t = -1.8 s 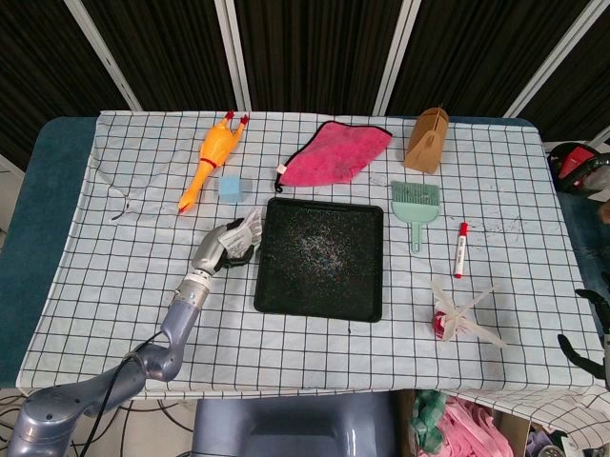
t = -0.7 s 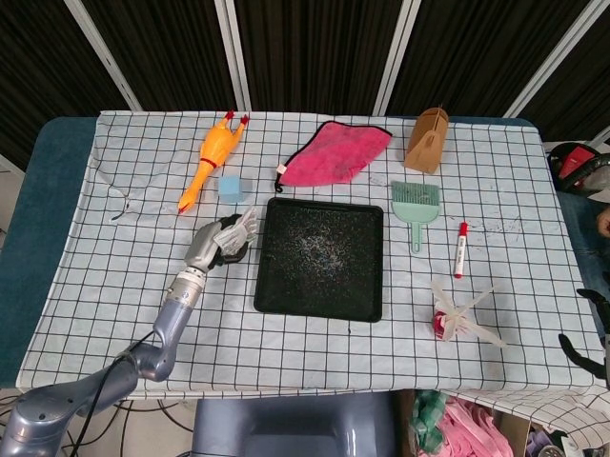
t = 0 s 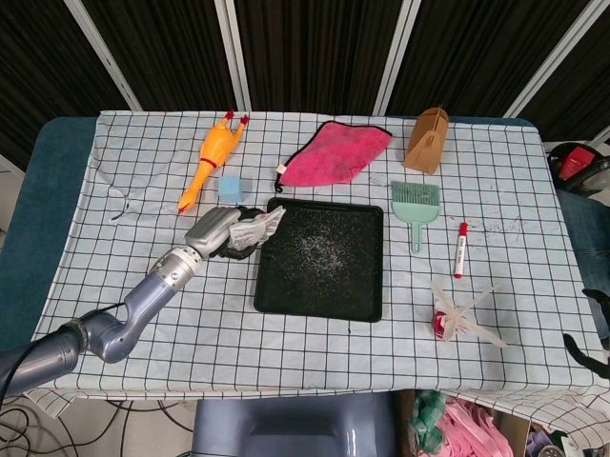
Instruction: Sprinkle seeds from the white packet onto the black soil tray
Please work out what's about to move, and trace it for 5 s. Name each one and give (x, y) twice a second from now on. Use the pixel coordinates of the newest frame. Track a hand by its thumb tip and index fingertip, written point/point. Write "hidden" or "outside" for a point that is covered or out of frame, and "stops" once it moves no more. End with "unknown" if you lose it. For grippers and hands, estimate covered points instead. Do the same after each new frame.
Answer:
white seed packet: (251, 231) (263, 227) (272, 225) (276, 227) (274, 228) (270, 230) (269, 230) (267, 233) stops
left robot hand: (256, 245)/(264, 213) (265, 243)/(279, 212) (271, 243)/(289, 212) (272, 244)/(291, 215) (270, 245)/(289, 217) (267, 246)/(286, 219) (265, 247)/(284, 220) (264, 249)/(283, 223) (263, 249)/(283, 225) stops
right robot hand: (565, 334)/(582, 291) (574, 335)/(592, 292) (580, 335)/(599, 292) (582, 335)/(602, 292) (583, 334)/(603, 291) (584, 334)/(605, 291) (586, 334)/(607, 291) (586, 334)/(608, 291) (589, 334)/(608, 292) stops

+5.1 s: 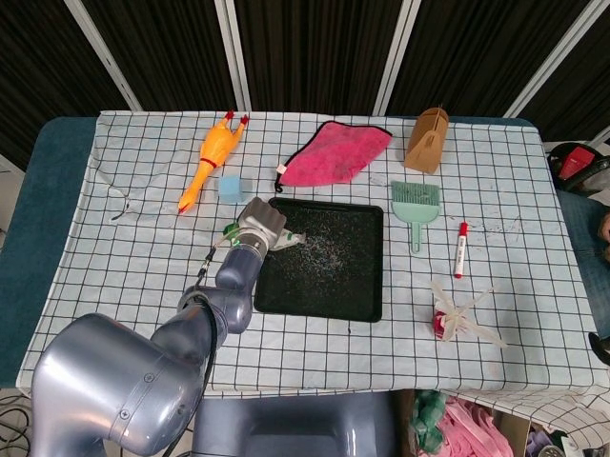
white seed packet: (264, 235) (264, 236) (262, 237) (272, 234) (291, 226) (300, 215) (264, 206) (227, 209) (221, 218) (231, 225) (238, 229)
left robot hand: (261, 251)/(283, 228) (261, 253)/(283, 230) (260, 253)/(282, 230) (269, 250)/(290, 225) (287, 242)/(305, 214) (296, 229)/(311, 198) (267, 218)/(274, 185) (238, 220)/(234, 189) (234, 226)/(226, 198) (243, 234)/(234, 207) (250, 236)/(241, 210)

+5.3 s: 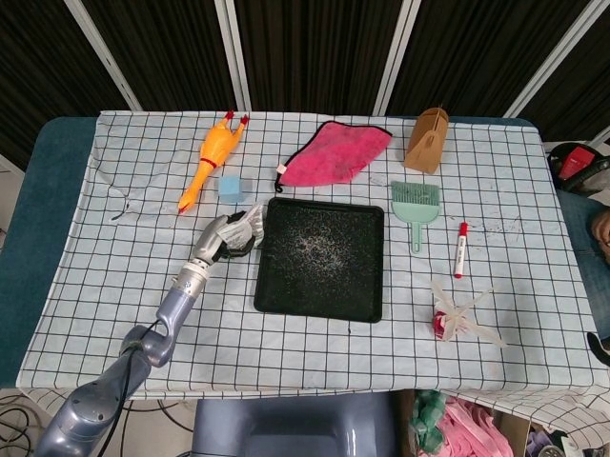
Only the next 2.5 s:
left robot hand: (254, 237)/(246, 211) (254, 245)/(251, 208) (253, 249)/(253, 202) (238, 256)/(239, 206) (183, 265)/(185, 210) (128, 268)/(130, 212)
right robot hand: (589, 333)/(608, 293) (589, 333)/(608, 293) (577, 333)/(594, 291) (583, 333)/(602, 292) stops

